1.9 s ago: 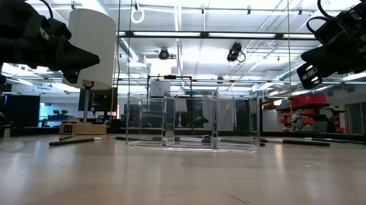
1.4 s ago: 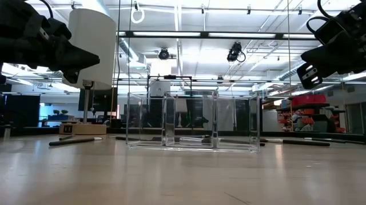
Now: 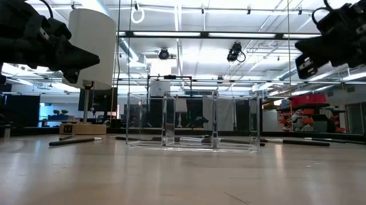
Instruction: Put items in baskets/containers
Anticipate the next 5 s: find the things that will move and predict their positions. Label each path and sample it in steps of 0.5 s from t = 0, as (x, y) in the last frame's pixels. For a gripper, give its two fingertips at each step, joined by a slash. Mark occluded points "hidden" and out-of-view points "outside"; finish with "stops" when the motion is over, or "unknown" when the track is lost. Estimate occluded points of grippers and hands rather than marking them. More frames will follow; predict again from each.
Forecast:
fluffy angled makeup brush: (292, 142) (292, 142) (292, 142) (292, 142) (295, 142) (288, 133) (250, 90) (212, 48) (190, 17) (187, 8) (187, 8)
robot's left gripper: (100, 62)/(99, 60) (101, 64)/(100, 62) (102, 65)/(101, 63) (102, 66)/(102, 64) (102, 66)/(102, 64) (101, 64)/(100, 62) (102, 62)/(101, 59) (122, 59)/(121, 57) (166, 54)/(161, 47) (190, 24)/(183, 13) (193, 18)/(191, 12)
robot's right gripper: (298, 43)/(296, 45) (278, 32)/(278, 34) (275, 99)/(277, 102) (281, 138)/(284, 138) (282, 150)/(284, 149) (273, 142)/(273, 142) (228, 84)/(228, 85) (194, 29)/(194, 29) (174, 13)/(174, 14) outside outside

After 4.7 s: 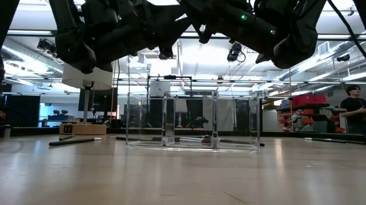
fluffy angled makeup brush: (187, 9) (188, 7) (187, 11) (180, 38) (175, 67) (174, 59) (173, 57) (171, 56) (162, 44) (154, 52) (158, 89)
robot's left gripper: (193, 19)/(189, 9) (193, 15)/(192, 12) (192, 14)/(191, 13) (185, 59)/(184, 58) (178, 79)/(178, 78) (178, 68)/(177, 68) (179, 57)/(176, 53) (178, 49)/(175, 43) (167, 35)/(166, 33) (172, 52)/(171, 50) (168, 84)/(167, 83)
robot's right gripper: outside outside outside (166, 36)/(167, 44) (191, 85)/(193, 91) (173, 81)/(175, 85) (175, 84)/(175, 85) (175, 84)/(175, 84) (192, 93)/(195, 97) (204, 94)/(209, 96) (205, 90)/(208, 92)

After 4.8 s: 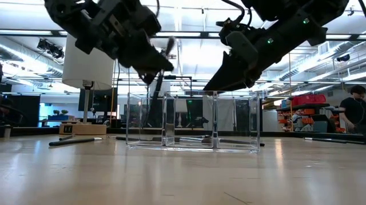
fluffy angled makeup brush: (159, 81) (157, 101) (158, 105) (160, 108) stops
thin flat-tipped makeup brush: (324, 140) (324, 140) (324, 140) (324, 140) (324, 140) (324, 140) (324, 140) (324, 140) (323, 140) (320, 140) (305, 140)
robot's left gripper: (171, 70)/(170, 69) (170, 92)/(168, 89) (171, 85)/(167, 77) (150, 72)/(148, 68) (150, 106)/(149, 105) (154, 106)/(154, 105) (155, 106)/(154, 105) (157, 103)/(156, 102) (158, 99)/(157, 98) stops
robot's right gripper: (205, 91)/(209, 94) (204, 89)/(207, 91) (205, 89)/(208, 91) (221, 69)/(224, 72) (250, 118)/(254, 120) (243, 116)/(251, 119) (280, 124)/(289, 123) (311, 129)/(319, 127) (316, 137)/(320, 136) (316, 144)/(318, 143) (294, 136)/(294, 136)

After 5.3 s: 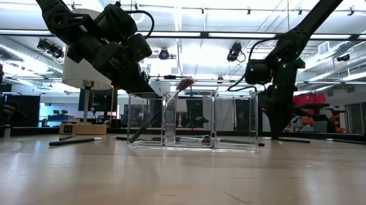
thin flat-tipped makeup brush: (285, 140) (269, 140) (267, 140) (267, 140) (267, 140) (254, 123) (237, 103) (220, 83) (211, 62) (202, 42) (193, 22)
robot's left gripper: (158, 99)/(157, 98) (158, 99)/(157, 98) (158, 99)/(157, 98) (158, 99)/(157, 98) (158, 98)/(157, 97) (158, 99)/(157, 97) (151, 82)/(150, 81) (169, 67)/(168, 66) (180, 23)/(179, 21) (183, 12)/(179, 2) (180, 1)/outside
robot's right gripper: (275, 137)/(275, 137) (262, 140)/(262, 140) (256, 139)/(261, 139) (254, 144)/(260, 143) (261, 146)/(265, 146) (263, 148)/(263, 148) (249, 136)/(249, 136) (210, 75)/(210, 75) (191, 13)/(191, 14) (187, 8)/(187, 9) (185, 11)/(185, 11)

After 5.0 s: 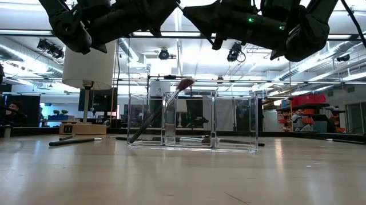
thin flat-tipped makeup brush: (193, 22) (192, 33) (189, 53) (190, 56) (193, 54) (196, 51) (191, 50) (180, 60) (182, 89) (182, 109) (182, 114)
robot's left gripper: (180, 1)/outside (180, 1)/(179, 1) (184, 27)/(183, 27) (184, 32)/(184, 32) (184, 34)/(184, 33) (185, 33)/(184, 32) (178, 38)/(176, 32) (175, 52)/(172, 47) stops
robot's right gripper: (185, 11)/(185, 11) (183, 16)/(183, 18) (191, 51)/(194, 58) (196, 57)/(197, 63) (182, 38)/(184, 46) (177, 45)/(177, 45) (181, 12)/(181, 13) (168, 53)/(168, 54) (176, 69)/(177, 70) (176, 83)/(178, 85) (182, 75)/(189, 81)

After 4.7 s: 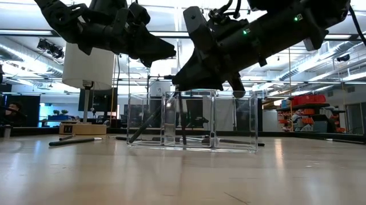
slim black makeup brush: (344, 141) (344, 141) (344, 141) (344, 141) (344, 141) (344, 141) (340, 141) (335, 141) (335, 141) (331, 141) (322, 140)
robot's right gripper: (175, 82)/(179, 86) (189, 59)/(196, 66) (241, 67)/(247, 73) (309, 107)/(315, 105) (327, 124)/(327, 123) (359, 138)/(359, 138) (356, 138)/(356, 138) (343, 135)/(343, 135) (350, 134)/(350, 134) (350, 141)/(350, 141) (336, 140)/(336, 140)

